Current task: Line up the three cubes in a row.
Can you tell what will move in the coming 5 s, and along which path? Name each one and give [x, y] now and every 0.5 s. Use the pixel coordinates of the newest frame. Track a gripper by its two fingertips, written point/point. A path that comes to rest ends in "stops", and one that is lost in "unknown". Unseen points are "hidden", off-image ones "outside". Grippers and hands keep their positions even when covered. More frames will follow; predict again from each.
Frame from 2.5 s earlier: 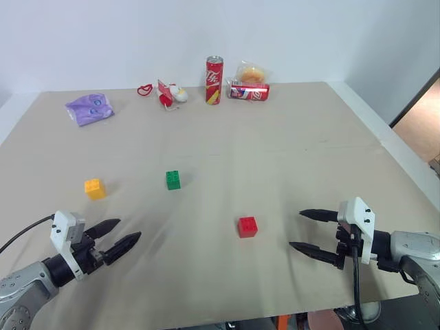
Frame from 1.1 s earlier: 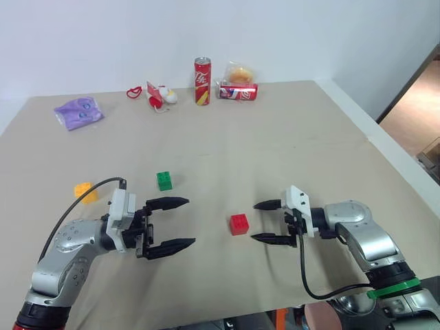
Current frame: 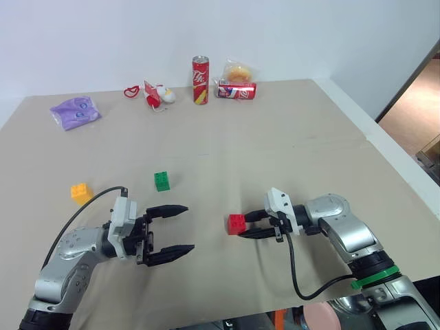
red cube: [236, 224] [244, 220] [253, 215] [258, 183] [250, 188] [242, 196] [239, 202] [238, 204] [236, 205] [235, 202] [235, 206]
green cube: [162, 181] [160, 182] [159, 182] [157, 181] [155, 182] [155, 182] [155, 183] [154, 183] [154, 183] [153, 182] [152, 185]
yellow cube: [82, 193] [80, 194] [78, 195] [77, 197] [75, 198] [75, 198] [74, 198] [73, 198] [73, 198] [74, 197] [69, 202]
left gripper: [188, 208]/[195, 246] [188, 215]/[193, 252] [188, 220]/[191, 258] [192, 219]/[196, 257] [192, 217]/[197, 254] [192, 217]/[197, 254] [185, 212]/[192, 249] [174, 206]/[183, 240] [170, 205]/[179, 238] [168, 201]/[179, 232] [164, 183]/[179, 206]
right gripper: [241, 219]/[238, 235] [249, 215]/[245, 231] [258, 210]/[254, 225] [263, 179]/[261, 192] [254, 183]/[252, 197] [246, 191]/[244, 206] [244, 197]/[241, 213] [242, 198]/[240, 214] [241, 198]/[239, 215] [246, 187]/[249, 212] [259, 137]/[260, 166]

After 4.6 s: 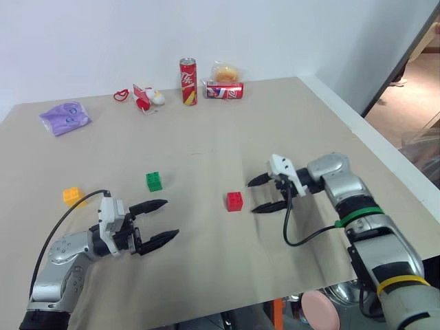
green cube: [153, 181] [151, 186] [153, 185] [153, 184] [154, 184] [159, 183] [164, 183] [186, 199] [201, 207] [204, 205] [205, 205]
yellow cube: [74, 197] [67, 203] [70, 201] [71, 200] [71, 199] [74, 197] [77, 195] stops
left gripper: [168, 201]/[179, 230] [163, 179]/[179, 200] [150, 157]/[170, 177] [142, 171]/[161, 189] [142, 179]/[159, 195] [150, 180]/[163, 193] [158, 181]/[167, 191] [182, 196]/[187, 207] [199, 201]/[201, 216] [201, 199]/[203, 214] [202, 200]/[204, 214]
right gripper: [247, 185]/[251, 211] [262, 124]/[262, 155] [232, 130]/[233, 164] [225, 148]/[225, 183] [220, 162]/[220, 200] [222, 161]/[221, 199] [223, 160]/[222, 198] [236, 168]/[238, 206] [267, 175]/[269, 208] [269, 173]/[268, 204] [267, 171]/[266, 203]

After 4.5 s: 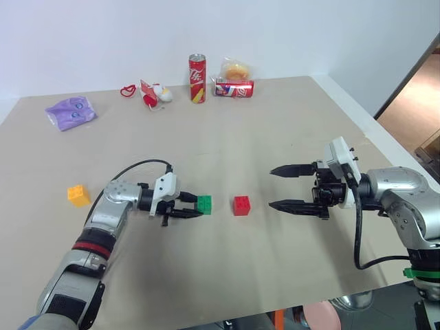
left gripper: [201, 199]/[203, 214] [202, 200]/[204, 214] [202, 201]/[205, 214] [202, 201]/[205, 214] [201, 200]/[204, 229] [159, 190]/[164, 216] [142, 138]/[164, 148] [72, 155]/[109, 150] [48, 158]/[87, 153] [55, 183]/[87, 175] [63, 184]/[89, 177]
right gripper: [269, 173]/[268, 204] [267, 171]/[266, 203] [265, 170]/[263, 201] [263, 166]/[261, 199] [261, 163]/[258, 195] [257, 157]/[257, 190] [247, 143]/[246, 176] [215, 155]/[214, 195] [205, 160]/[206, 201] [207, 158]/[206, 197] [210, 157]/[208, 196]

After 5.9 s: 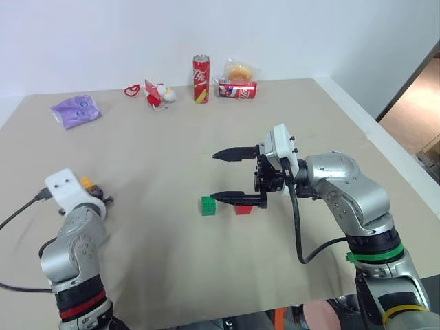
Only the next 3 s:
yellow cube: [85, 186] [130, 187] [177, 207] [172, 210] [171, 213] [173, 211] [169, 209]
left gripper: [77, 188]/[92, 185] [125, 186]/[138, 192] [173, 201]/[183, 218] [170, 204]/[176, 220] [168, 207]/[175, 223] [171, 205]/[176, 232] [169, 201]/[172, 231]
right gripper: [212, 156]/[210, 195] [233, 162]/[231, 199] [258, 169]/[258, 204] [261, 165]/[259, 200] [258, 162]/[256, 198] [258, 161]/[255, 196] [256, 158]/[254, 194]

